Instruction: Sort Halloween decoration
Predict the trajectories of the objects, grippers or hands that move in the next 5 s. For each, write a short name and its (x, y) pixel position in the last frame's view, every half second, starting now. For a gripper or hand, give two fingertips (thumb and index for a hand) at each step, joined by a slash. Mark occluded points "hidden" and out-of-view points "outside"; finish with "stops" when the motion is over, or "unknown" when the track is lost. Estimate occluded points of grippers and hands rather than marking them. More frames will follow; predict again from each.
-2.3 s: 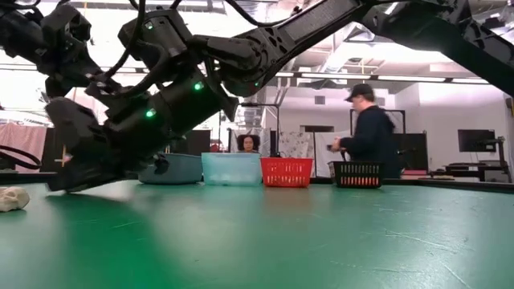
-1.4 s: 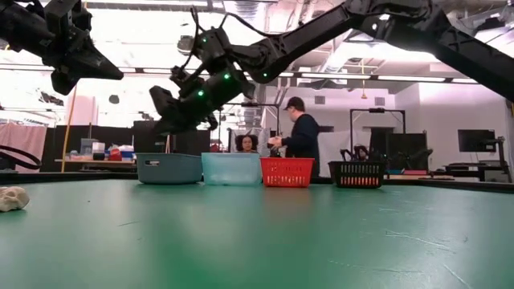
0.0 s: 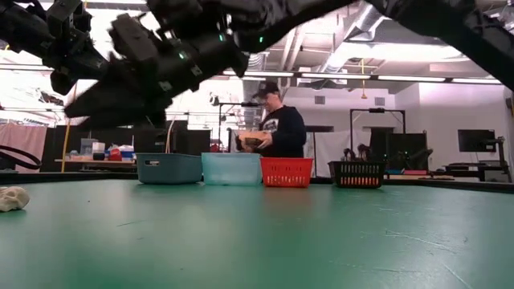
ivory toy skull: hidden hidden hidden hidden hidden hidden hidden hidden (117, 198) (132, 201) (132, 201)
hand on the left: (243, 139)/(246, 147) (242, 133)/(244, 140) (255, 130)/(257, 137) (256, 125)/(258, 134) (214, 122)/(217, 134) outside outside outside outside outside outside
hand on the right: (261, 132)/(256, 140) (278, 127)/(276, 134) (297, 119)/(298, 128) (301, 117)/(300, 127) (258, 117)/(254, 126) (173, 129)/(166, 140) outside outside outside outside outside
robot's left gripper: (122, 76)/(122, 76) (121, 76)/(121, 76) (120, 78)/(120, 78) (119, 79)/(119, 79) (117, 78)/(117, 78) (117, 78)/(117, 78) (117, 78)/(117, 78) (116, 81)/(116, 81) (113, 86)/(113, 86) stops
robot's right gripper: (74, 110)/(86, 123) outside/(4, 138) outside outside outside/(0, 189) outside outside outside outside (21, 60)/(42, 69) (271, 13)/(268, 22)

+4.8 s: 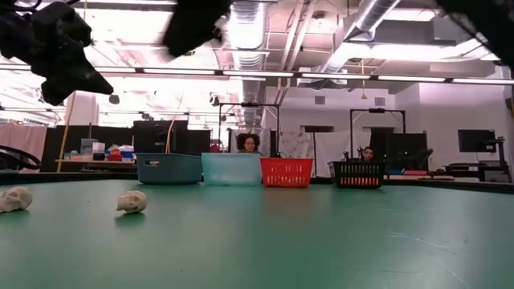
ivory toy skull: (132, 201) (132, 201) (132, 201) (131, 202) (132, 200) (147, 185) (162, 169) (170, 114) (180, 92) (177, 104) hidden
robot's left gripper: (112, 89)/(112, 89) (116, 87)/(116, 87) (116, 87)/(116, 87) (115, 87)/(115, 87) (115, 87)/(115, 87) (115, 88)/(115, 88) (116, 86)/(116, 86) (119, 80)/(119, 80) stops
robot's right gripper: (158, 44)/(163, 54) outside (167, 56)/(176, 72) (97, 187)/(121, 184) outside outside (131, 169)/(139, 171) (151, 101)/(156, 105) (174, 84)/(178, 86) (168, 108)/(173, 110) (164, 120)/(172, 123)

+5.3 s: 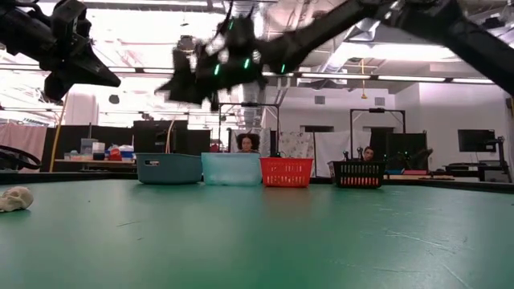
robot's left gripper: (119, 81)/(119, 81) (118, 82)/(118, 82) (118, 82)/(118, 82) (130, 10)/(130, 10) (132, 12)/(132, 12) (136, 24)/(136, 24) (136, 28)/(136, 27) (135, 39)/(134, 32) (134, 42)/(133, 35) (133, 47)/(132, 40) (134, 40)/(133, 32)
robot's right gripper: (156, 89)/(164, 97) outside outside (162, 38)/(171, 56) (47, 101)/(69, 114) (20, 115)/(55, 130) (13, 122)/(46, 132) outside/(2, 147) outside/(9, 202) outside/(18, 212) (4, 213)/(21, 213)

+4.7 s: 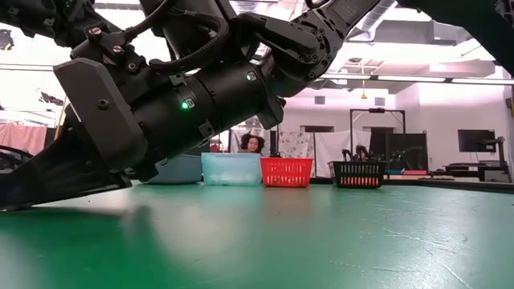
small toy skull: hidden hidden hidden (16, 193) (16, 193) (16, 193) (16, 193) (15, 193) (18, 193) (42, 192) (65, 190)
robot's left gripper: (133, 47)/(132, 40) (135, 20)/(132, 10) outside outside outside outside outside outside outside outside outside
robot's right gripper: (1, 215)/(21, 213) (2, 204)/(20, 205) (7, 134)/(22, 138) (90, 79)/(97, 81) (163, 120)/(168, 121) (154, 115)/(162, 118) (44, 70)/(59, 81) outside/(1, 173) outside/(1, 267) outside (27, 174)/(28, 174)

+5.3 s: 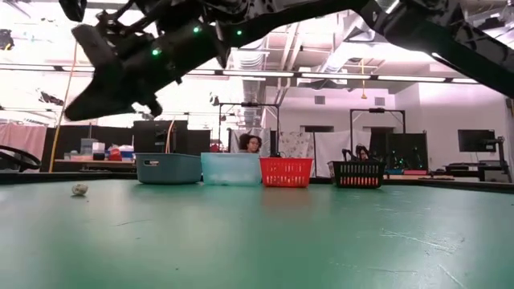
robot's right gripper: (70, 112)/(70, 112) (173, 25)/(173, 25) (288, 20)/(288, 20) (257, 53)/(257, 53) (132, 90)/(143, 103) (47, 139)/(77, 146) (54, 191)/(82, 191) (70, 201)/(83, 201) (60, 164)/(67, 166) (112, 112)/(115, 113) (161, 124)/(164, 125)

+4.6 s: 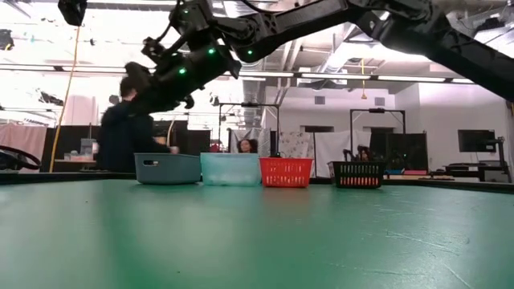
ivory toy skull: hidden hidden hidden hidden hidden hidden hidden (12, 202) (33, 204) stops
hand on the right: outside outside outside outside outside (102, 128)/(98, 136) (61, 126)/(57, 132) outside outside outside outside
robot's left gripper: outside outside outside outside outside outside outside outside outside outside (117, 6)/outside
robot's right gripper: (124, 109)/(128, 109) (165, 131)/(168, 132) (164, 136)/(172, 138) (129, 82)/(135, 92) outside/(55, 10) outside outside outside outside (112, 109)/(113, 124) (181, 81)/(177, 93)

